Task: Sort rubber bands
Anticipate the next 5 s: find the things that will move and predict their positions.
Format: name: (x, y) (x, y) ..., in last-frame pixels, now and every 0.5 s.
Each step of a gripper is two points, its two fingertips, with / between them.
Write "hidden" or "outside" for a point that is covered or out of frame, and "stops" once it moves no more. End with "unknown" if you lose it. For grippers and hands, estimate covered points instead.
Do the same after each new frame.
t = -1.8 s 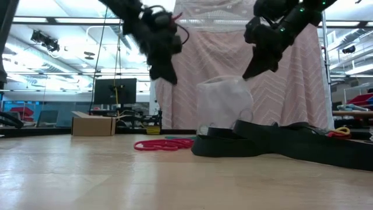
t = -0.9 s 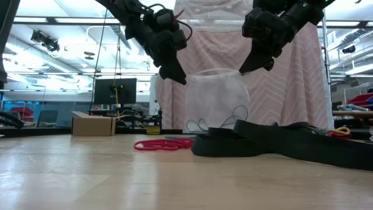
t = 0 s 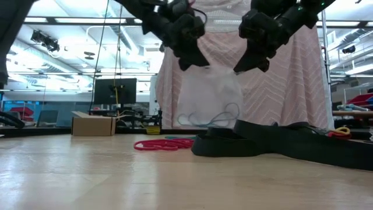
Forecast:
clear plastic zip bag: (210, 98) (208, 106) (207, 106) (207, 106) (207, 104) (210, 99) (212, 96) (209, 98) (206, 101) (205, 98) (204, 97)
teal rubber band: (212, 119) (210, 128) (210, 128) (210, 128) (209, 126) (208, 120) (210, 116) (207, 116) (202, 120) (202, 117) (198, 114)
robot's left gripper: (209, 66)/(209, 66) (218, 67)/(218, 67) (169, 79)/(168, 75) (180, 85)/(179, 78) (180, 90)/(180, 89) (199, 78)/(199, 78) (216, 79)/(216, 79) (203, 81)/(203, 81) (190, 80)/(190, 78) (192, 73)/(193, 72) (199, 68)/(199, 65)
robot's right gripper: (234, 73)/(234, 73) (231, 80)/(231, 80) (232, 79)/(232, 79) (231, 79)/(231, 79) (231, 79)/(231, 79) (227, 77)/(227, 77) (218, 75)/(218, 75) (224, 77)/(224, 77) (232, 81)/(232, 81) (233, 79)/(233, 79) (233, 78)/(233, 78)

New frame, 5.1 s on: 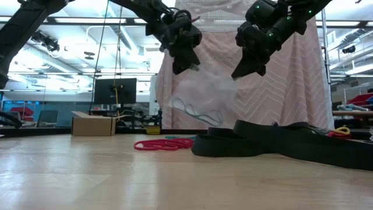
clear plastic zip bag: (204, 97) (217, 106) (225, 111) (223, 111) (221, 111) (219, 110) stops
teal rubber band: (197, 113) (216, 124) (227, 130) (225, 130) (223, 130) (220, 129) (217, 128) stops
teal rubber band: (184, 138) (184, 138) (184, 138) (184, 138) (188, 126) (199, 96) (217, 48) (218, 52) (218, 57) (214, 58) (214, 62)
robot's left gripper: (198, 70)/(199, 64) (189, 70)/(190, 60) (173, 109)/(172, 105) (170, 138)/(170, 138) (167, 137)/(167, 137) (197, 62)/(197, 62) (209, 28)/(209, 28) (213, 36)/(213, 36) (217, 32)/(217, 32) (214, 34)/(214, 34) (211, 38)/(211, 38)
robot's right gripper: (233, 78)/(233, 78) (237, 80)/(237, 80) (245, 89)/(245, 89) (242, 88)/(242, 88) (241, 88)/(241, 88) (239, 86)/(239, 86) stops

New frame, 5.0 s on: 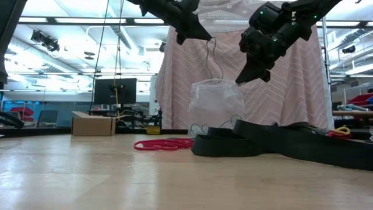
teal rubber band: (214, 62) (214, 84) (214, 103) (214, 116) (213, 128) stops
teal rubber band: (181, 139) (181, 139) (181, 139) (181, 139) (181, 139) (181, 139) (182, 139) (182, 139) (183, 138) (190, 127) (207, 85)
robot's left gripper: (211, 38)/(211, 38) (216, 61)/(216, 61) (214, 75)/(214, 74) (207, 63)/(209, 56) (178, 123)/(178, 122) (167, 145)/(168, 144) (193, 98)/(193, 98) (169, 135)/(169, 134) (170, 148)/(171, 147) (186, 116)/(186, 116) (209, 57)/(209, 57)

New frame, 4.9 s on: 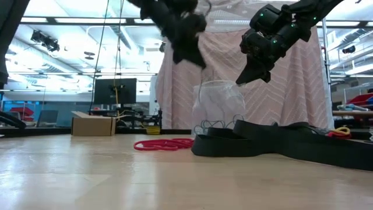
teal rubber band: (206, 91) (211, 62) (214, 61) (215, 67) (215, 84) (214, 105) (217, 114) stops
robot's left gripper: (206, 67)/(206, 67) (213, 34)/(213, 34) (214, 31)/(214, 31) (216, 39)/(216, 39) (213, 56)/(213, 56) (214, 69)/(215, 67) (184, 87)/(183, 83) (178, 127)/(177, 126) (179, 149)/(180, 147) (189, 128)/(189, 128) (180, 142)/(180, 141)

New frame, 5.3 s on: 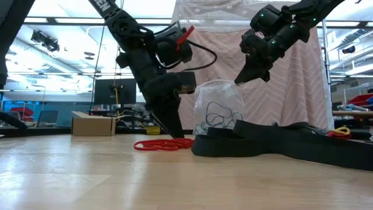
teal rubber band: (185, 139) (190, 115) (198, 94) (207, 74) (208, 65) (209, 66) (213, 62) (212, 62) (209, 64) stops
robot's left gripper: (177, 152)/(177, 151) (193, 107)/(193, 107) (212, 50)/(212, 50) (210, 48)/(210, 48) (208, 60)/(208, 60) (210, 57)/(210, 57) (213, 51)/(213, 51) (208, 56)/(208, 56) (209, 55)/(209, 55) (206, 58)/(206, 58) (209, 55)/(209, 55)

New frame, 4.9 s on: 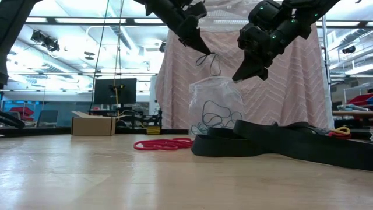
clear plastic zip bag: (216, 108) (216, 107) (213, 105) (218, 109) (221, 112) (215, 107) (205, 95) (194, 83) (198, 60) (199, 53) (197, 51)
teal rubber band: (217, 127) (217, 126) (214, 123) (216, 127) (218, 130) (216, 127) (205, 114) (191, 100) (194, 76) (195, 69) (192, 69)
teal rubber band: (210, 128) (210, 127) (207, 124) (210, 128) (212, 131) (210, 127) (202, 114) (189, 100) (193, 75) (195, 69) (192, 69)
teal rubber band: (217, 114) (216, 112) (213, 110) (216, 117) (218, 122) (213, 115) (206, 104) (194, 93) (196, 69) (196, 63) (194, 62)
teal rubber band: (210, 63) (205, 73) (213, 82) (217, 93) (219, 101) (203, 88) (193, 87) (189, 84) (196, 63) (197, 57) (195, 56)
robot's left gripper: (210, 54)/(210, 54) (204, 62)/(204, 62) (212, 69)/(212, 69) (213, 74)/(211, 74) (211, 75)/(210, 74) (206, 57)/(207, 54) (191, 50)/(191, 46) (197, 53)/(199, 52) (189, 29)/(195, 29) (208, 17)/(215, 15) (203, 21)/(211, 22)
robot's right gripper: (233, 81)/(233, 81) (232, 80)/(232, 80) (230, 77)/(230, 77) (231, 76)/(231, 76) (237, 80)/(237, 80) (233, 79)/(233, 79) (220, 73)/(220, 73) (211, 59)/(211, 59) (208, 33)/(208, 33) (207, 23)/(207, 23) (207, 20)/(207, 20)

